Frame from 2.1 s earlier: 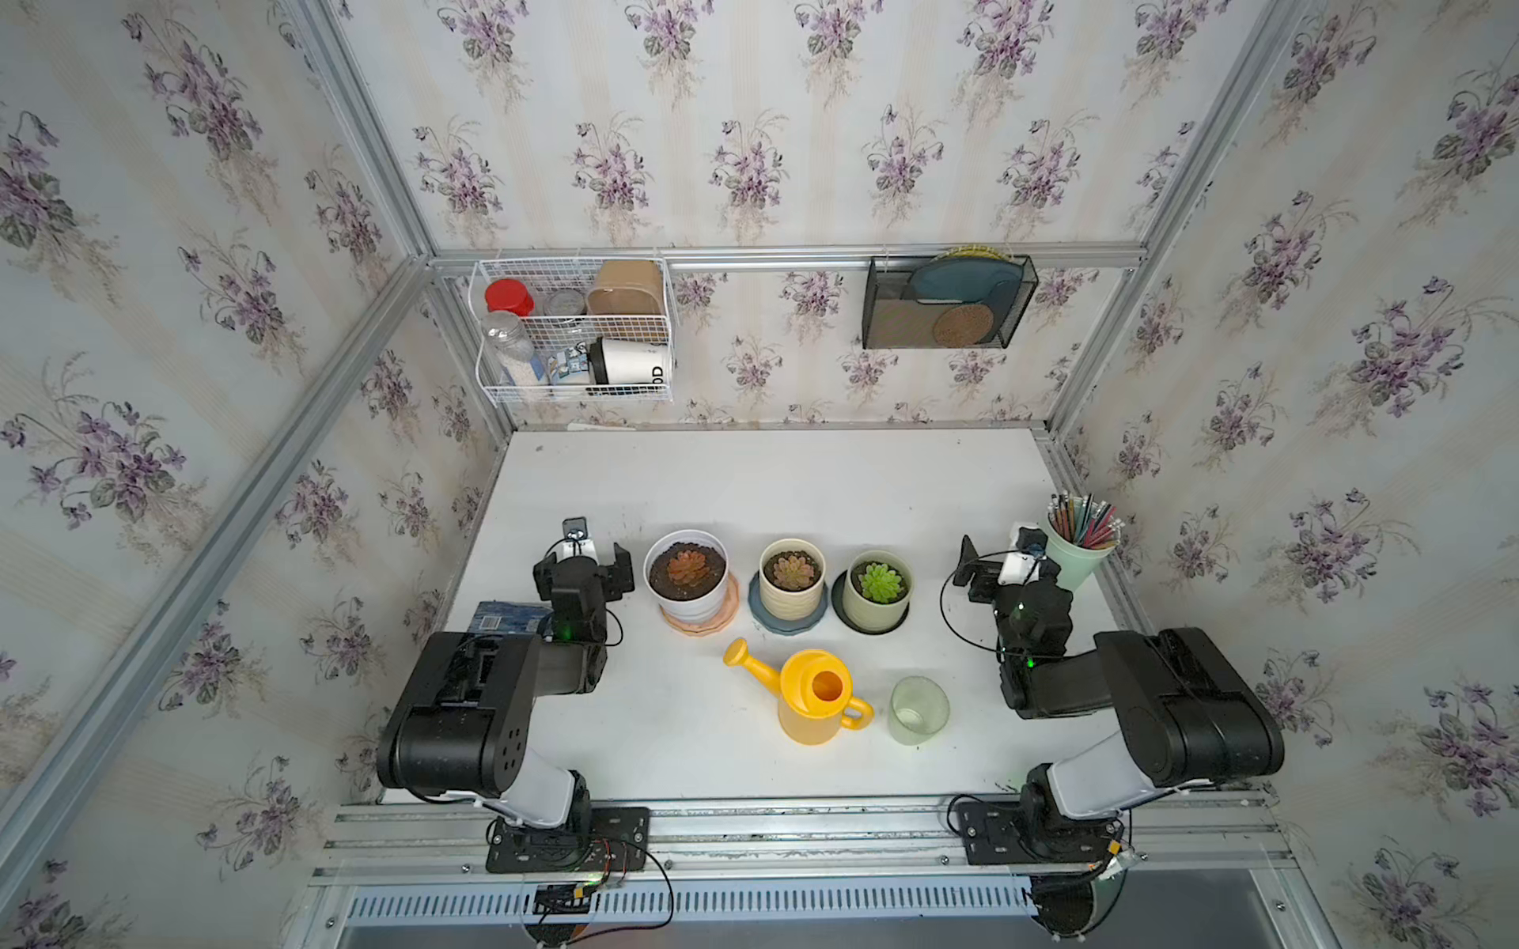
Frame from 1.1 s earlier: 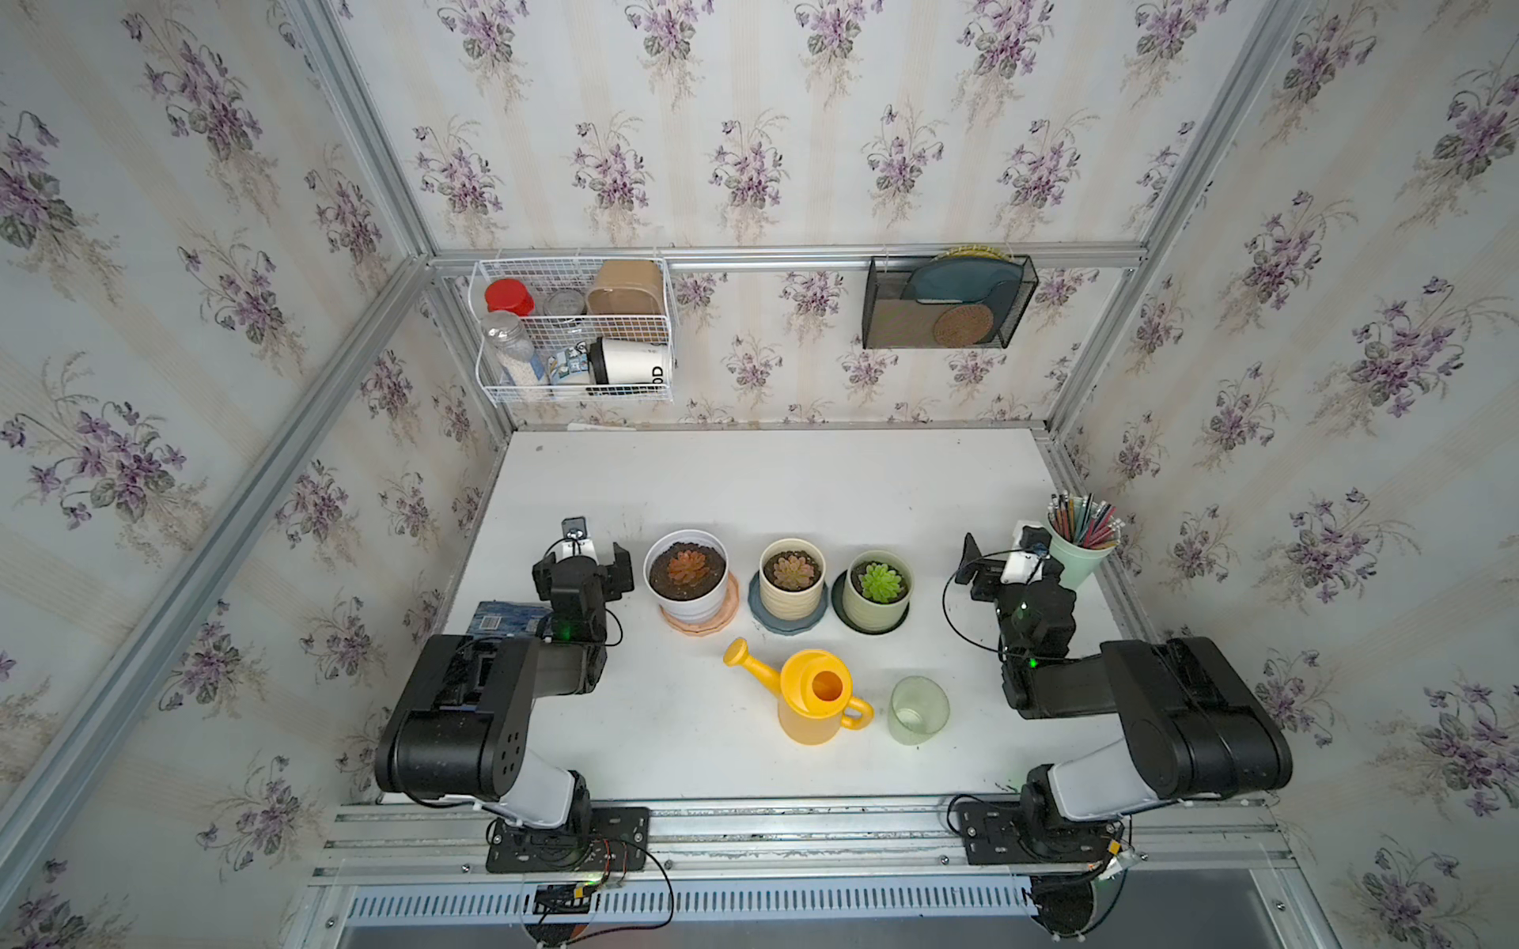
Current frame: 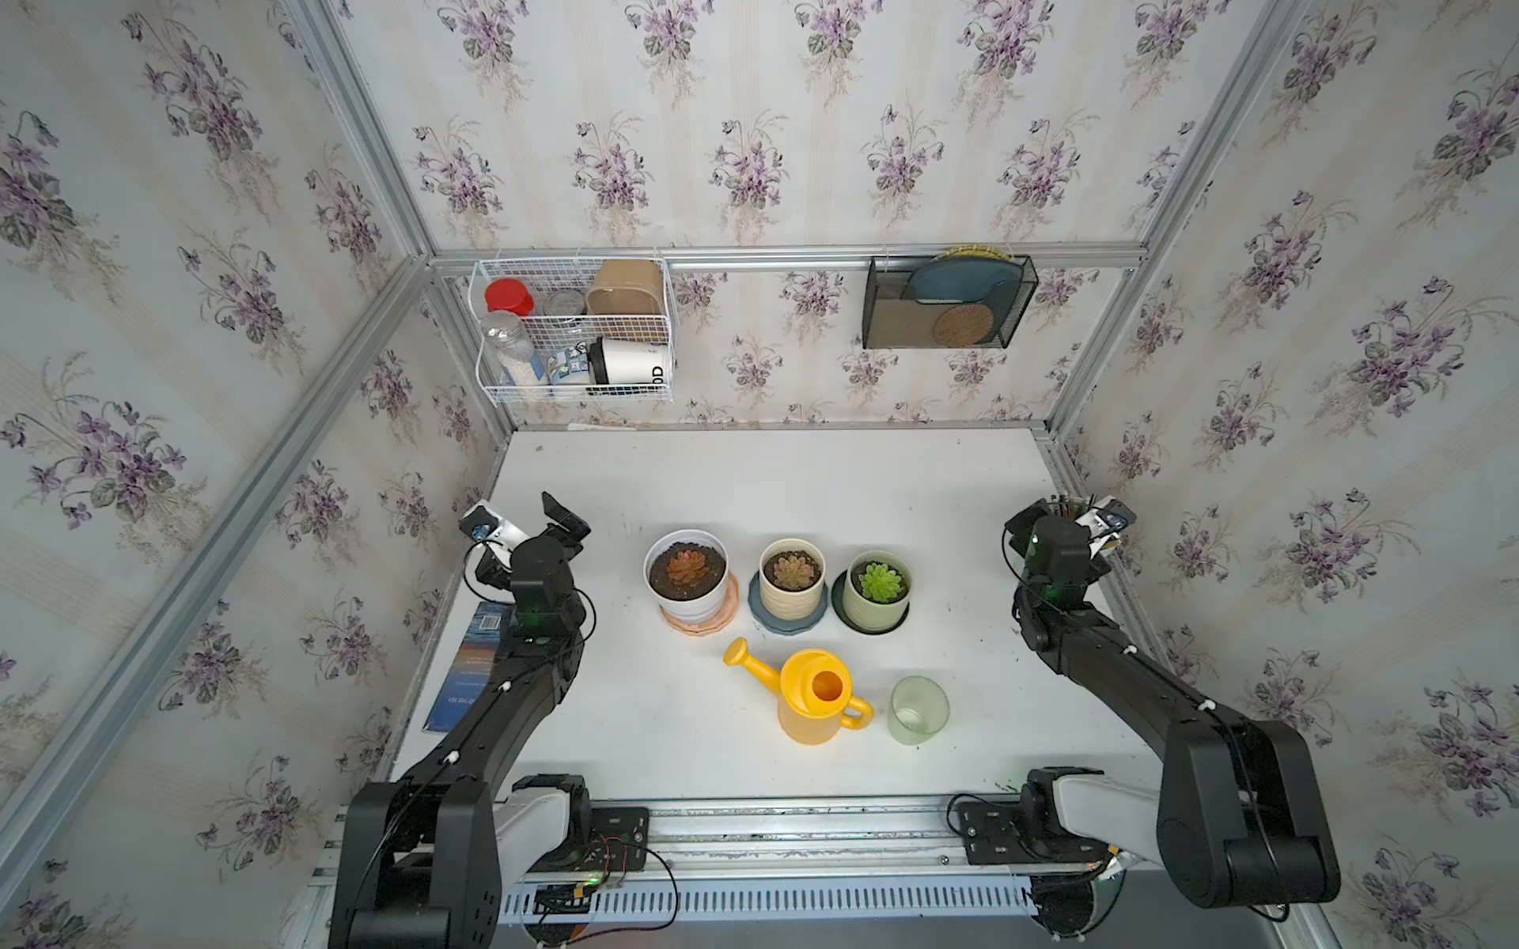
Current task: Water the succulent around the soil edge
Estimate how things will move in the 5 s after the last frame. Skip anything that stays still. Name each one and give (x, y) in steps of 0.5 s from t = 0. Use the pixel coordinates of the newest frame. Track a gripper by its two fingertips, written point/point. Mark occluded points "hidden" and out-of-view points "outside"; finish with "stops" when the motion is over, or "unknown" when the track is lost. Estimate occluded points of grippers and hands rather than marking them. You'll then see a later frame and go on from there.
robot's left gripper: (497, 538)/(547, 497) (539, 519)/(573, 476) (618, 537)/(653, 503) (664, 554)/(700, 532) (651, 559)/(693, 543) (645, 567)/(687, 553) (642, 573)/(685, 559) (643, 574)/(687, 560) (650, 571)/(692, 558) stops
robot's right gripper: (1039, 502)/(1083, 542) (1009, 507)/(1054, 546) (985, 522)/(1022, 551) (936, 548)/(968, 560) (841, 626)/(875, 610) (836, 658)/(869, 640) (844, 687)/(870, 669) (835, 699)/(863, 678) (839, 719)/(871, 692) (844, 736)/(874, 709) (827, 723)/(842, 707)

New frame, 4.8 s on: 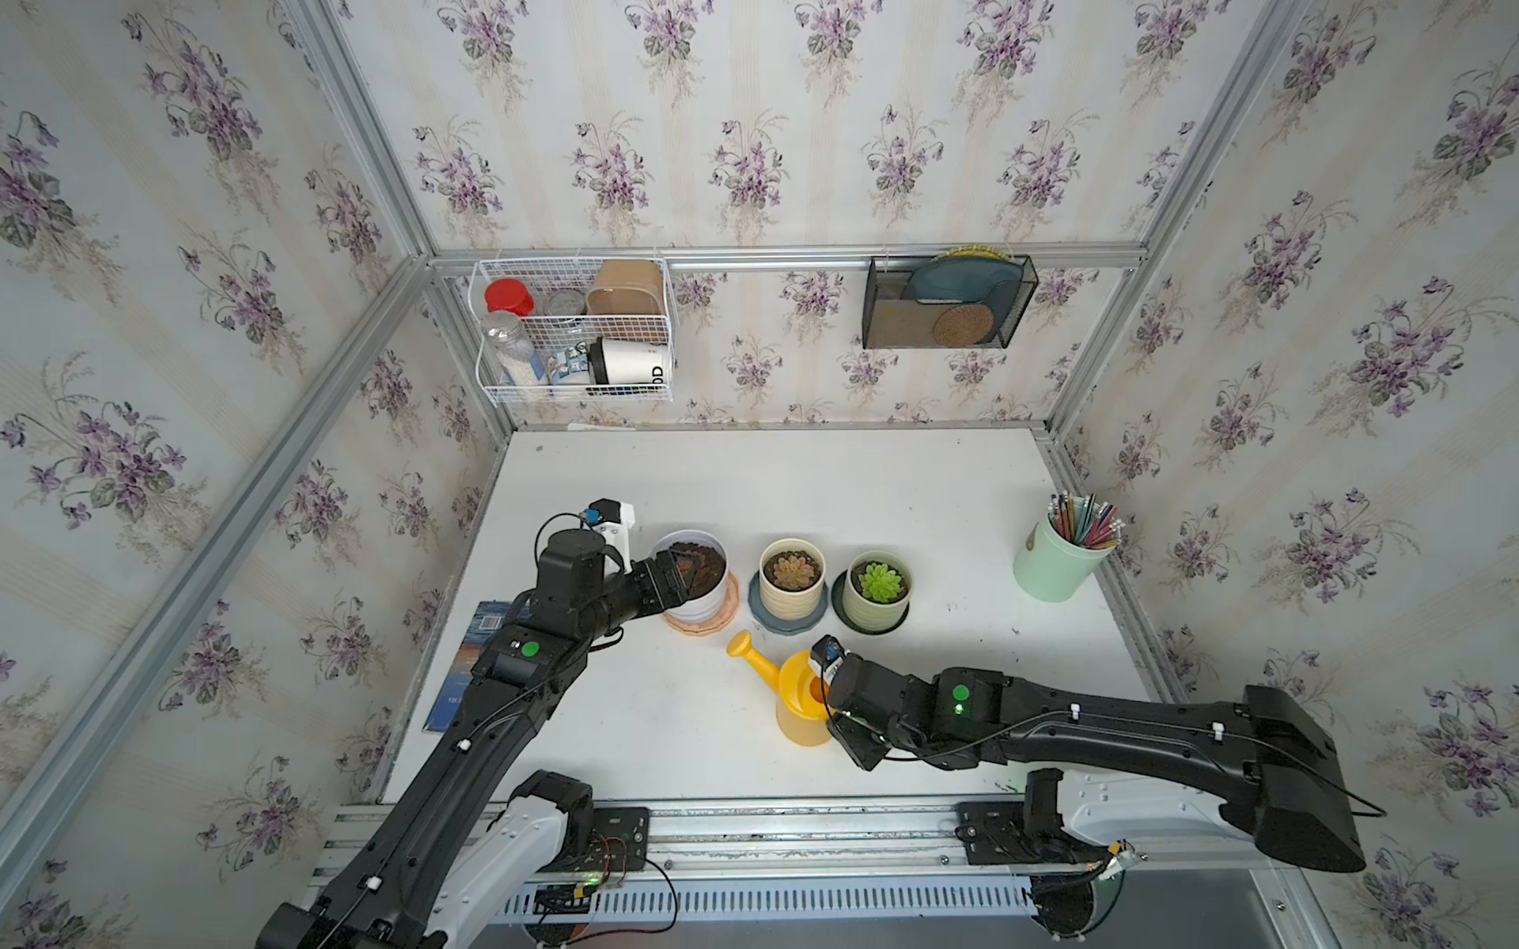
yellow watering can: (802, 693) (790, 684) (782, 681) (775, 681) (769, 681) (769, 674) (760, 659) (768, 647) (774, 641) stops
robot's left gripper: (657, 571)/(699, 560) (657, 572)/(699, 561) (654, 577)/(696, 564) (654, 577)/(696, 565) (655, 577)/(696, 565) (655, 578)/(697, 565) (649, 577)/(691, 564) (628, 583)/(672, 569) (634, 583)/(677, 568) stops
robot's right gripper: (831, 729)/(855, 705) (825, 716)/(831, 709) (813, 718)/(820, 708) (798, 719)/(810, 703) (804, 722)/(820, 703) (801, 717)/(811, 705) (785, 708)/(792, 699) (807, 688)/(816, 679) (815, 670)/(824, 660) (801, 667)/(809, 657) (805, 655)/(814, 645)

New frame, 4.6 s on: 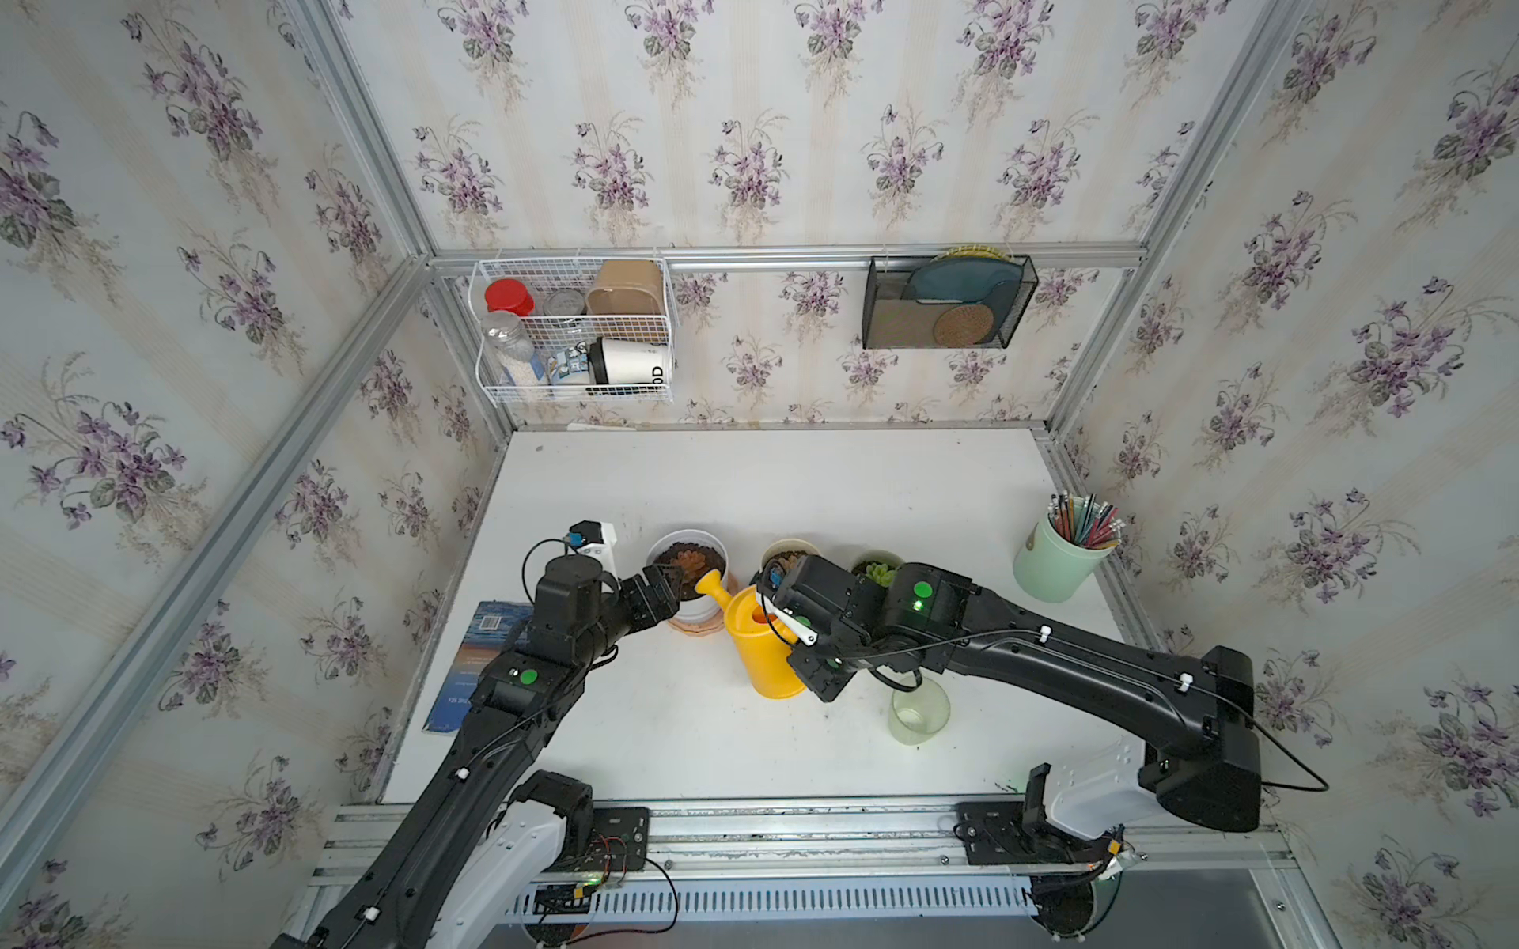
yellow watering can: (764, 638) (763, 635) (762, 631) (765, 624) (765, 623) (759, 638) (767, 627) (771, 630) (764, 639) (790, 639) (826, 637)
robot's left gripper: (639, 586)/(681, 571) (643, 585)/(686, 571) (650, 578)/(695, 562) (650, 575)/(696, 561) (664, 571)/(708, 559) (659, 572)/(706, 560) (661, 572)/(707, 562) (665, 573)/(710, 563) (666, 573)/(710, 563) (677, 576)/(718, 565) (690, 575)/(730, 566)
robot's right gripper: (801, 664)/(809, 654) (805, 653)/(814, 643) (798, 656)/(806, 646) (791, 659)/(799, 649) (803, 646)/(812, 637) (793, 667)/(801, 657) (808, 647)/(817, 638) (810, 651)/(819, 641) (797, 670)/(805, 660) (824, 646)/(833, 637) (869, 656)/(880, 649)

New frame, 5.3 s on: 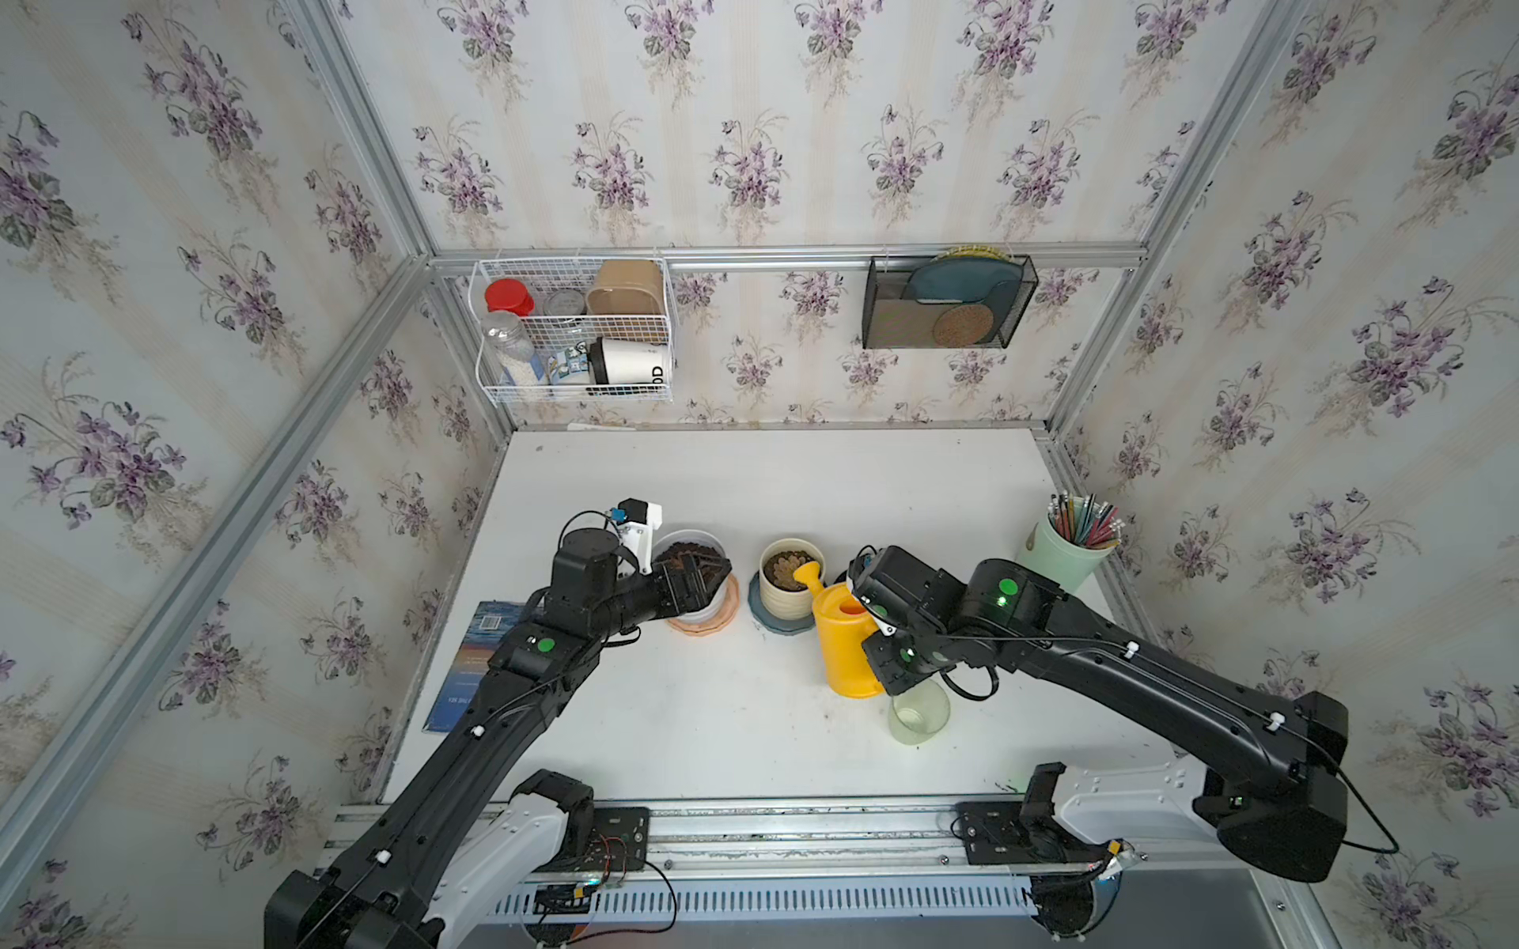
yellow watering can: (847, 636) (840, 638) (847, 641) (849, 645) (839, 654) (860, 649) (880, 645) (898, 645) stops
robot's right gripper: (876, 665)/(887, 659) (870, 667)/(881, 661) (868, 670)/(879, 664) (882, 672)/(893, 666) (865, 678)/(876, 671) (879, 671)/(891, 664) (901, 657)/(913, 652) (924, 676)/(936, 673) stops

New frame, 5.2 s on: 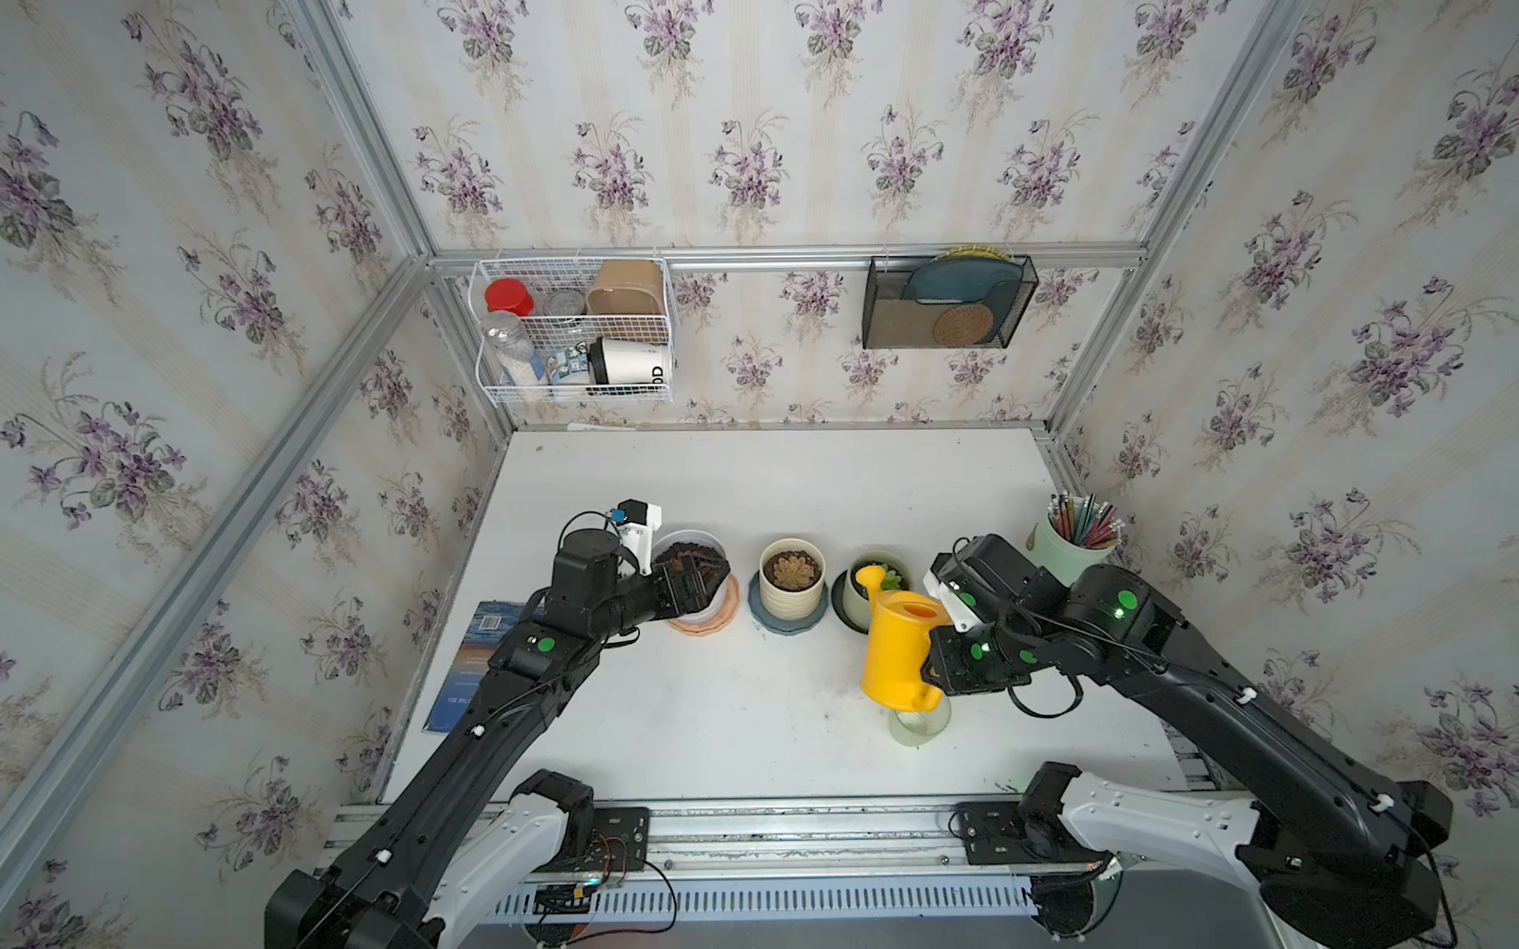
yellow watering can: (902, 645) (876, 640) (849, 640) (808, 652) (758, 650) (757, 639) (757, 640) (759, 630) (751, 631) (766, 655) (791, 662)
robot's left gripper: (686, 575)/(727, 567) (686, 575)/(727, 567) (685, 574)/(727, 566) (681, 573)/(722, 565) (662, 573)/(706, 564) (659, 572)/(704, 563) (637, 571)/(686, 560) (625, 574)/(676, 561) (627, 576)/(677, 563) (643, 578)/(685, 569) (670, 602)/(709, 598)
robot's right gripper: (925, 675)/(937, 674) (909, 673)/(920, 671) (874, 669)/(884, 665) (842, 679)/(853, 673) (787, 685)/(796, 677) (786, 670)/(796, 662) (791, 666)/(801, 657) (790, 654)/(799, 646) (785, 652)/(794, 644) (800, 690)/(809, 680) (820, 704)/(830, 696)

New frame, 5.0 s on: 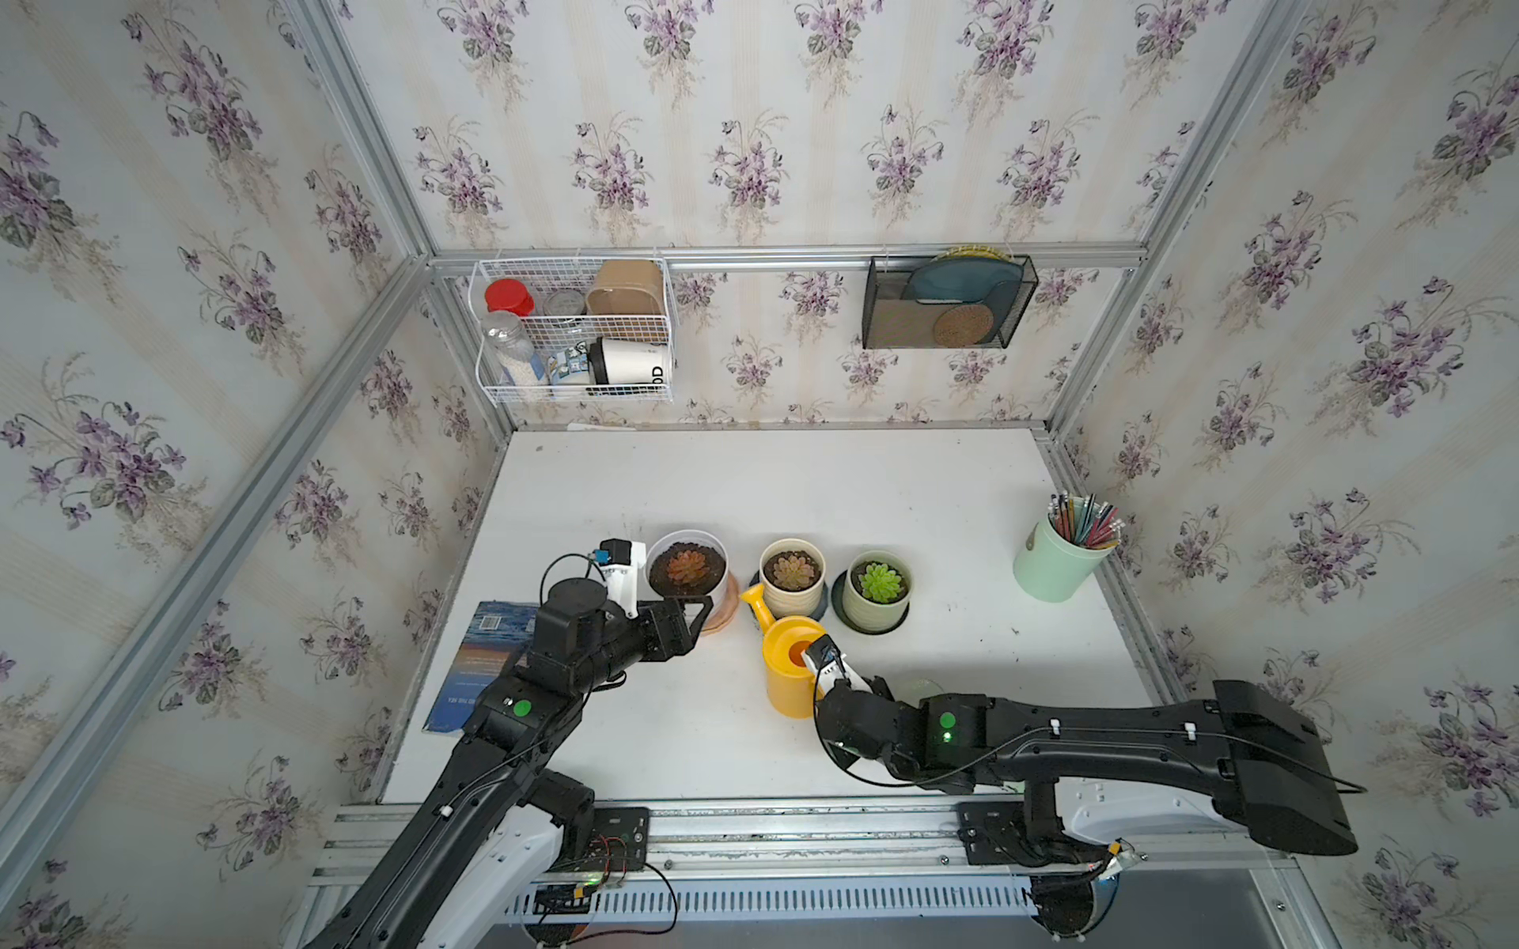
yellow watering can: (793, 662) (781, 669) (781, 669) (771, 670) (746, 664) (728, 651) (725, 647) (729, 646) (737, 648) (744, 649) (769, 641)
robot's left gripper: (671, 605)/(710, 601) (682, 645)/(712, 643) (696, 667)/(718, 666) (700, 686)/(721, 686) (689, 691)/(714, 692) (684, 697)/(711, 698) (690, 697)/(719, 700) (693, 685)/(717, 688) (703, 682)/(712, 684) (717, 690)/(727, 695) (737, 674)/(748, 679)
robot's right gripper: (819, 705)/(828, 698) (793, 719)/(815, 700) (821, 722)/(842, 706) (807, 727)/(809, 725) (743, 710)/(745, 707) (717, 692)/(722, 685) (726, 703)/(744, 677) (767, 683)/(790, 660) (780, 679)/(803, 658) (794, 665)/(824, 641) (869, 565)/(928, 563)

